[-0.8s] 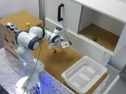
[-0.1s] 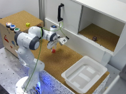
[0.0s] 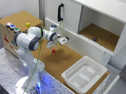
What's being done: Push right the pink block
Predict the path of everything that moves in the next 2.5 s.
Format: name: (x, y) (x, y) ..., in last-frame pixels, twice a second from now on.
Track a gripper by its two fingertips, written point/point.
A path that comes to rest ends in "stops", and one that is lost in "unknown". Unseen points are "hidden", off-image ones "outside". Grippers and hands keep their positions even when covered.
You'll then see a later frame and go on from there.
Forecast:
gripper: (56, 46)/(52, 48) (54, 45)/(47, 45) (51, 44)/(45, 41) (50, 45)/(45, 42) (49, 45)/(47, 44) (51, 46)/(51, 46)

